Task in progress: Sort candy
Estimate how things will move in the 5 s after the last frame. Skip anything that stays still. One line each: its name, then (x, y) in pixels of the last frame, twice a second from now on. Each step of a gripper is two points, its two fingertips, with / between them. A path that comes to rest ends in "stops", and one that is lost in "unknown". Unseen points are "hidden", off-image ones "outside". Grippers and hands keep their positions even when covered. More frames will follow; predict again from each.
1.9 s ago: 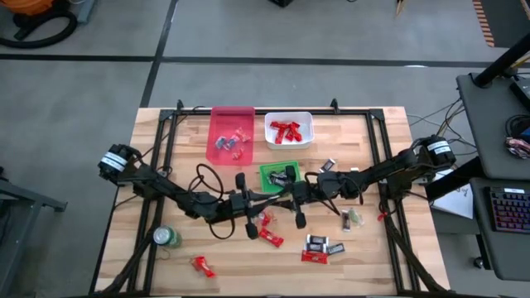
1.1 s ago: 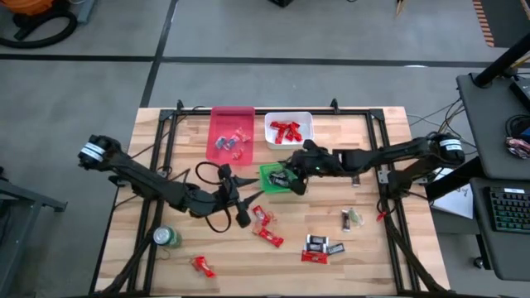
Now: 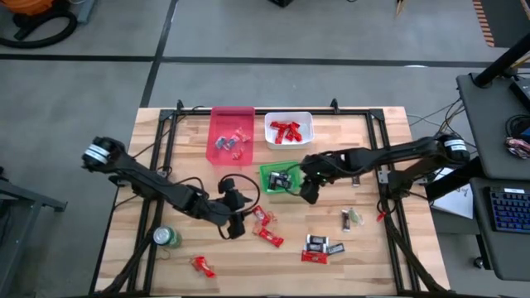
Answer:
small pink wrapped candy: (258, 227) (258, 227) (258, 227) (258, 227) (256, 224) hidden hidden hidden hidden (227, 126) (227, 126)
robot's left gripper: (252, 201)/(254, 210) (252, 211)/(255, 218) (252, 221)/(257, 228) (254, 225)/(256, 229) (246, 215)/(246, 215) (234, 155)/(234, 155) (225, 123)/(225, 123) (222, 120)/(225, 123) (235, 135)/(239, 141) (249, 163)/(253, 171) (255, 183)/(258, 191)
robot's right gripper: (301, 186)/(303, 180) (317, 197)/(321, 192) (318, 199)/(321, 194) (318, 199)/(321, 194) (314, 195)/(317, 189) (310, 178)/(313, 172) (308, 172)/(312, 166) (308, 172)/(311, 166) (313, 166)/(318, 161) (328, 163)/(334, 159) (328, 164)/(329, 163)

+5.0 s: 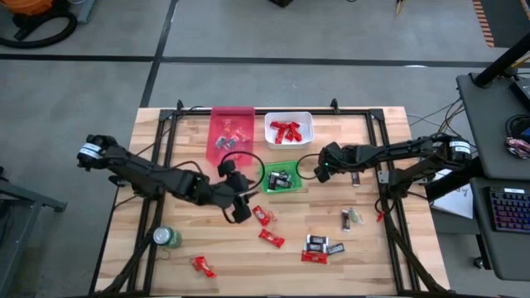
robot's left gripper: (255, 183)/(258, 191) (267, 197)/(270, 206) (267, 202)/(269, 211) (260, 201)/(262, 210) (253, 192)/(256, 201) (251, 188)/(253, 197) stops
robot's right gripper: (328, 164)/(329, 163) (323, 179)/(323, 179) (322, 192)/(322, 192) (322, 193)/(324, 192) (320, 194)/(328, 190) (322, 195)/(327, 191) (324, 193)/(325, 192) (322, 187)/(322, 187) (315, 188)/(315, 188) (320, 189)/(321, 188) (318, 194)/(324, 183)

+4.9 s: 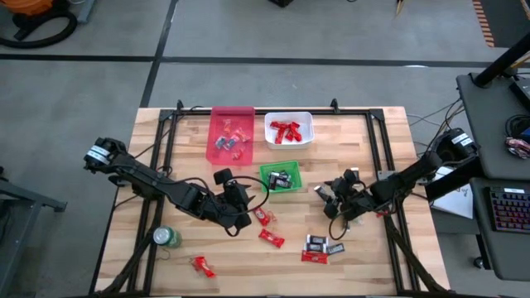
robot's right gripper: (318, 193)/(324, 184) (319, 194)/(324, 183) (318, 191)/(324, 181) (301, 196)/(305, 184) (299, 201)/(302, 189) (315, 195)/(320, 185) (320, 193)/(324, 186) (321, 190)/(322, 189) (318, 188)/(318, 188) (311, 185)/(311, 185) (317, 190)/(317, 188)

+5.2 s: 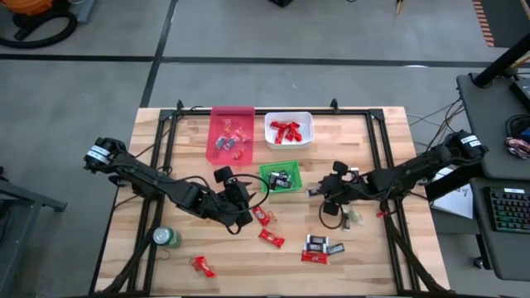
robot's right gripper: (317, 190)/(318, 184) (312, 196)/(314, 185) (313, 193)/(314, 182) (309, 198)/(309, 187) (308, 197)/(308, 191) (308, 196)/(308, 196) (307, 196)/(307, 196) (306, 192)/(306, 192) (317, 194)/(317, 194) (316, 199)/(316, 193) (309, 201)/(309, 192)

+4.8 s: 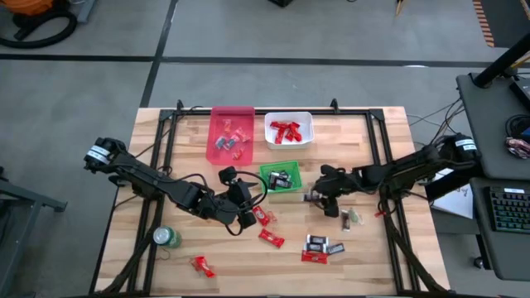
brown and silver mini chocolate bar: (312, 198) (311, 198) (305, 198) (302, 196) (294, 188) (282, 176) (278, 175) stops
robot's left gripper: (258, 184)/(261, 193) (258, 184)/(262, 193) (259, 184)/(262, 193) (259, 185)/(262, 193) (257, 187)/(260, 195) (253, 191)/(255, 200) (236, 224)/(239, 232) (201, 270)/(201, 279) (204, 266)/(204, 275) (208, 258)/(208, 266) (208, 257)/(208, 263)
robot's right gripper: (312, 200)/(311, 191) (306, 201)/(306, 192) (306, 202)/(305, 198) (303, 203)/(303, 201) (292, 183)/(292, 181) (282, 180)/(283, 173) (284, 181)/(286, 171) (282, 184)/(284, 174) stops

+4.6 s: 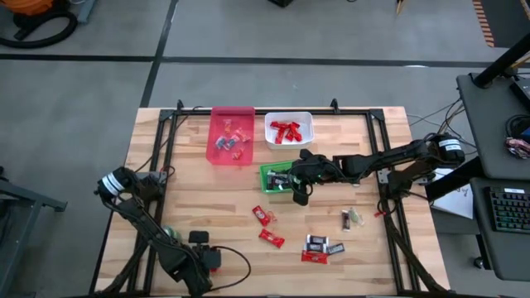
red mini KitKat bar: (208, 265) (209, 264) (210, 264) (210, 263) (209, 262) (211, 250) (211, 250) hidden hidden hidden (246, 187)
robot's left gripper: (208, 257)/(208, 265) (207, 256)/(208, 263) (211, 242)/(213, 252) (214, 244)/(214, 251) (216, 247)/(216, 247) (214, 244)/(214, 245) (208, 255)/(216, 259) (210, 251)/(220, 256) (213, 251)/(219, 254) (224, 241)/(225, 242) (249, 185)/(250, 187)
robot's right gripper: (282, 184)/(284, 174) (283, 187)/(284, 177) (283, 188)/(284, 178) (283, 188)/(284, 178) (283, 188)/(285, 178) (284, 190)/(286, 180) (284, 190)/(286, 179) (285, 190)/(286, 180) (284, 190)/(286, 180) (284, 192)/(285, 181) (292, 211)/(291, 200)

